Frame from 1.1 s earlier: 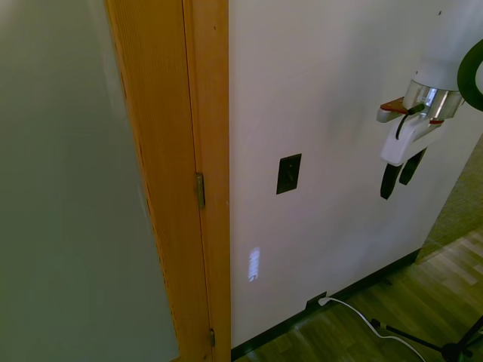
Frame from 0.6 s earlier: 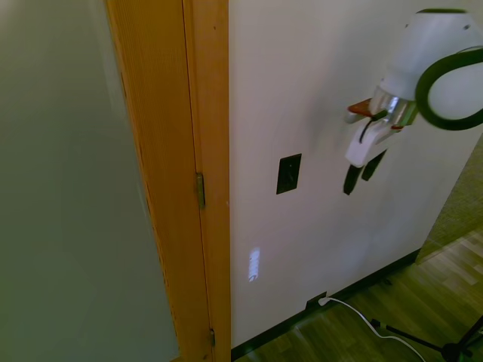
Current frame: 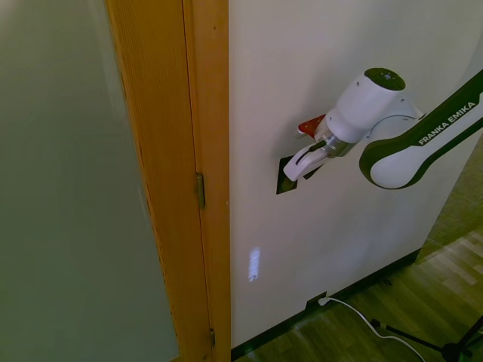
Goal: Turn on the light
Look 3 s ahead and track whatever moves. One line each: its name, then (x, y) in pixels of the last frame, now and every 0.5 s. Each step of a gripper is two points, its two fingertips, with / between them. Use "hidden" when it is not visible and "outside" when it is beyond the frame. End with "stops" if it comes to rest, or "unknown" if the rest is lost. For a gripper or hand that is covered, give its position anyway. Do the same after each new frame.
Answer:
robot gripper: (285, 189)/(306, 178) (281, 189)/(302, 178) (283, 187)/(297, 179) (285, 184)/(291, 181) (287, 183)/(291, 181) (287, 180)/(290, 179) (287, 176)/(290, 175)

